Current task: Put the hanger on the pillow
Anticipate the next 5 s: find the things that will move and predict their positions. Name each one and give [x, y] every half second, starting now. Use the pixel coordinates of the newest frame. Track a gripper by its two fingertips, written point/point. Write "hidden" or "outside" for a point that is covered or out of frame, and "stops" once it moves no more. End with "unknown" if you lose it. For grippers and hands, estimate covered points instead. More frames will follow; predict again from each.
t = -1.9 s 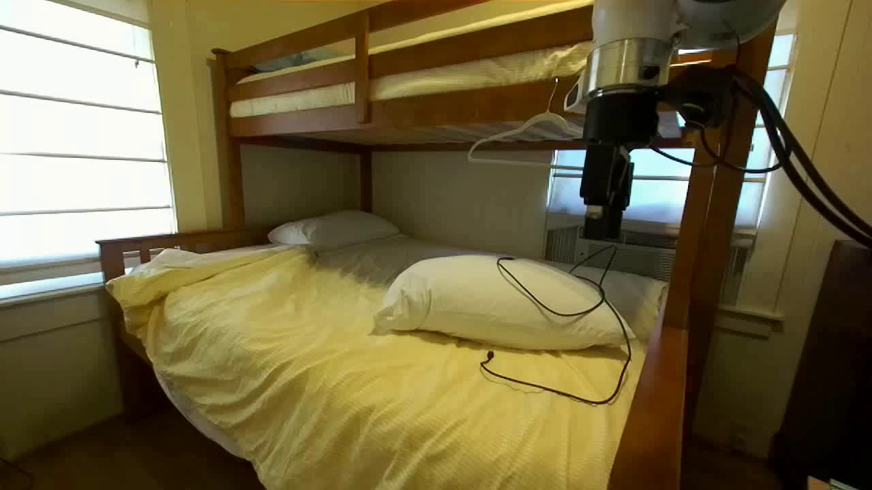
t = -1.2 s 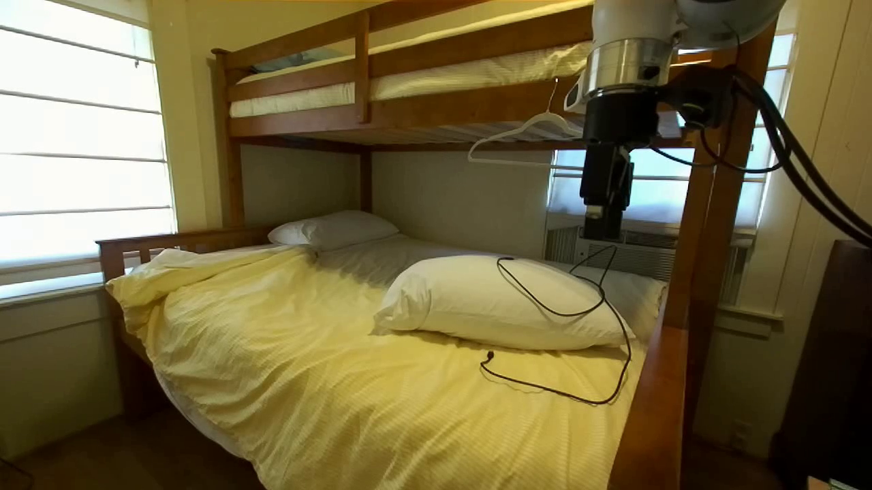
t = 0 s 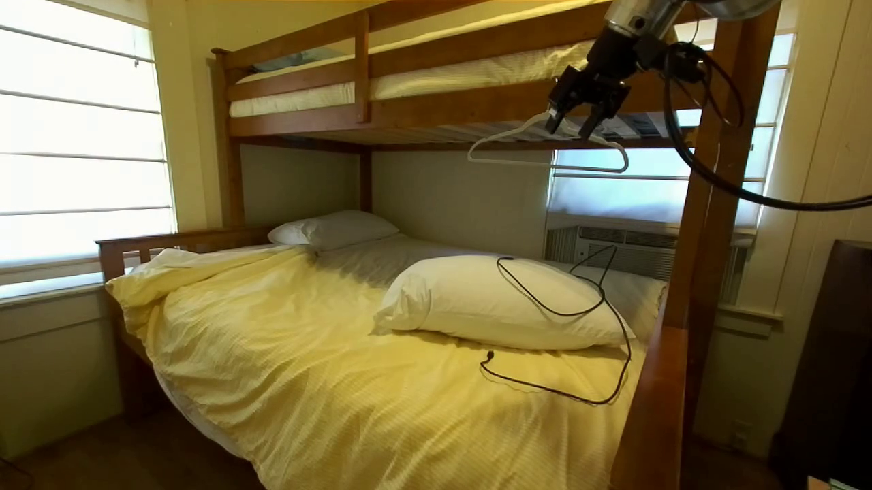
gripper: [582, 137]/[550, 133] [602, 122]/[569, 119] [602, 123]/[570, 121] [618, 130]/[587, 129] [628, 136]/[597, 135] [617, 151]/[595, 151] [613, 154]/[598, 155] [612, 149]/[602, 149] [610, 150]/[606, 150] [610, 145]/[608, 145] [612, 136]/[610, 136]

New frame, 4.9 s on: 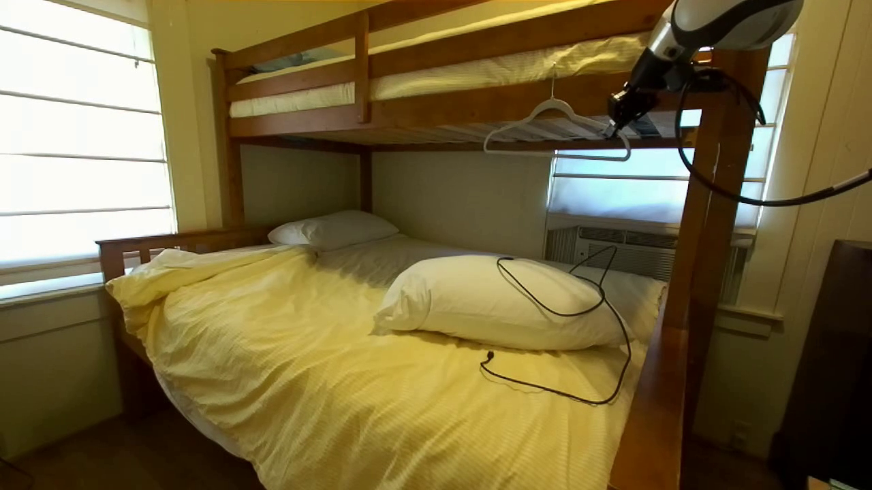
white clothes hanger: [556, 127] [551, 158] [542, 179] [529, 184] [525, 189] [514, 199] [503, 211] [500, 219] [501, 232] [503, 243] [505, 249]
gripper: [612, 135]/[611, 135] [606, 156]/[605, 156] [596, 183]/[595, 184] [581, 195]/[579, 196] [575, 200]/[574, 201] [566, 210]/[565, 211] [557, 222]/[556, 223] [551, 227]/[550, 228] [547, 247]/[546, 249] [553, 252]/[553, 253] [556, 256]/[555, 257]

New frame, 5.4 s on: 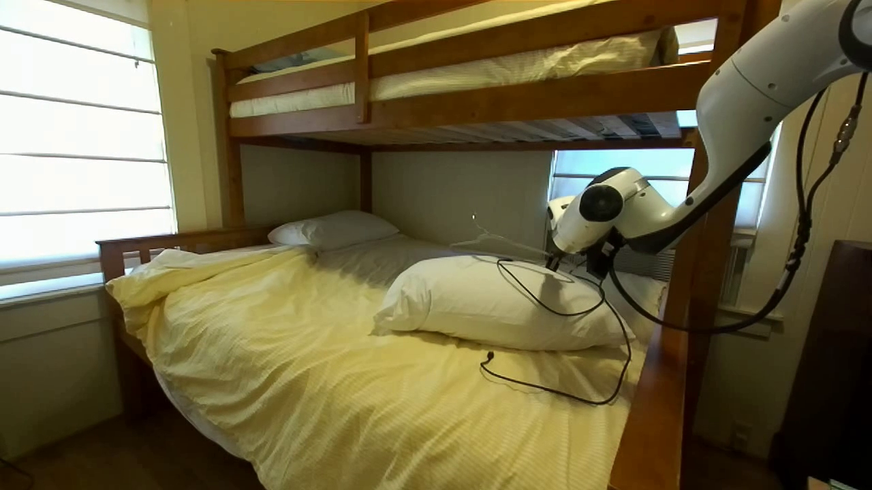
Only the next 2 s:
gripper: [552, 257]/[551, 258] [545, 250]/[539, 261] [547, 265]/[530, 285] [546, 303]/[523, 318] [536, 321]/[508, 328]

